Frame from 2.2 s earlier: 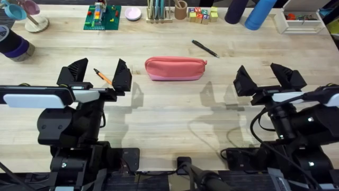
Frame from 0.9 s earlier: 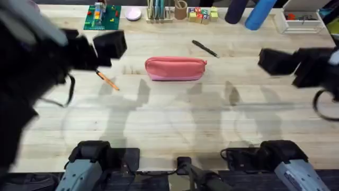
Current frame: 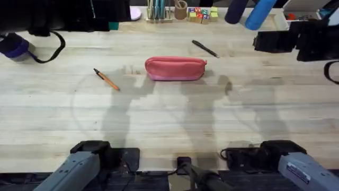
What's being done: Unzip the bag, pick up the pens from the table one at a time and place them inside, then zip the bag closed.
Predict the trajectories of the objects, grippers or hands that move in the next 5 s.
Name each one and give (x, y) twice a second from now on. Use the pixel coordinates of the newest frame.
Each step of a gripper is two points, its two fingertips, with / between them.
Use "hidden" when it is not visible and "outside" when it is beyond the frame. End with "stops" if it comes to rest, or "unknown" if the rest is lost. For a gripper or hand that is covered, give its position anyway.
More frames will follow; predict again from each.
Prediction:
robot's left gripper: (87, 12)/(122, 11) (98, 9)/(132, 17) (123, 17)/(144, 49) (131, 23)/(145, 57) (128, 28)/(141, 58) (136, 43)/(143, 66) (143, 48)/(149, 67) (151, 51)/(156, 68) (155, 50)/(159, 67) (157, 59)/(157, 59) (157, 59)/(157, 59)

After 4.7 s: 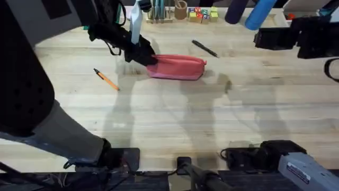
robot's right gripper: (258, 36)/(291, 35) (247, 40)/(275, 37) (232, 54)/(253, 40) (232, 55)/(253, 39) (232, 55)/(252, 40) (224, 63)/(241, 48) (218, 72)/(226, 54) (209, 76)/(214, 57) (206, 69)/(211, 50) (204, 69)/(207, 55) (205, 60)/(205, 60)

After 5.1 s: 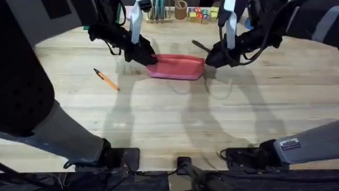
robot's right gripper: (205, 60)/(205, 60) (205, 60)/(205, 60) (205, 60)/(205, 60) (209, 57)/(209, 57) (212, 57)/(212, 57) (211, 64)/(216, 50) (212, 74)/(219, 54) (212, 74)/(219, 54) (211, 72)/(218, 52) (206, 75)/(212, 58) (202, 74)/(208, 57)

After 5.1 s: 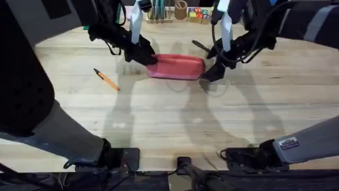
pink zippered pencil bag: (175, 67) (175, 67) (175, 66) (175, 66) (175, 67) (175, 66) (173, 65) (172, 64) (171, 63) (169, 61) (165, 59)
robot's left gripper: (157, 59)/(157, 59) (157, 59)/(157, 59) (157, 59)/(157, 59) (157, 59)/(157, 59) (157, 59)/(157, 59) (157, 59)/(157, 59) (156, 58)/(156, 59) (154, 58)/(154, 58) (154, 58)/(154, 58) (153, 58)/(153, 58) (150, 58)/(150, 58)
robot's right gripper: (201, 74)/(207, 57) (200, 72)/(203, 63) (201, 68)/(201, 68) (202, 67)/(202, 67) (207, 63)/(207, 63) (207, 59)/(207, 58) (197, 55)/(197, 55) (191, 51)/(191, 51) (191, 49)/(191, 49) (182, 44)/(182, 44) (170, 44)/(170, 44)

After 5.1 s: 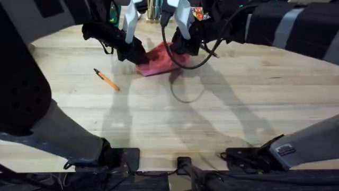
robot's right gripper: (168, 44)/(168, 44) (161, 43)/(161, 43) (156, 42)/(156, 42) (139, 51)/(139, 41) (153, 56)/(157, 32) (170, 49)/(178, 21) (168, 49)/(180, 22) (165, 35)/(187, 37) (169, 31)/(192, 47) (177, 41)/(206, 54) (181, 35)/(210, 52)

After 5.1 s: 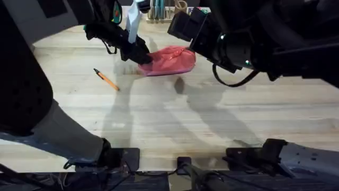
robot's right gripper: (182, 34)/(210, 52) (173, 39)/(200, 55) (165, 44)/(189, 58) (166, 41)/(188, 56) (166, 39)/(185, 55) (169, 41)/(185, 55) (171, 43)/(183, 53) (175, 47)/(182, 53) (177, 50)/(180, 52) (178, 50)/(178, 50) (177, 43)/(177, 43)

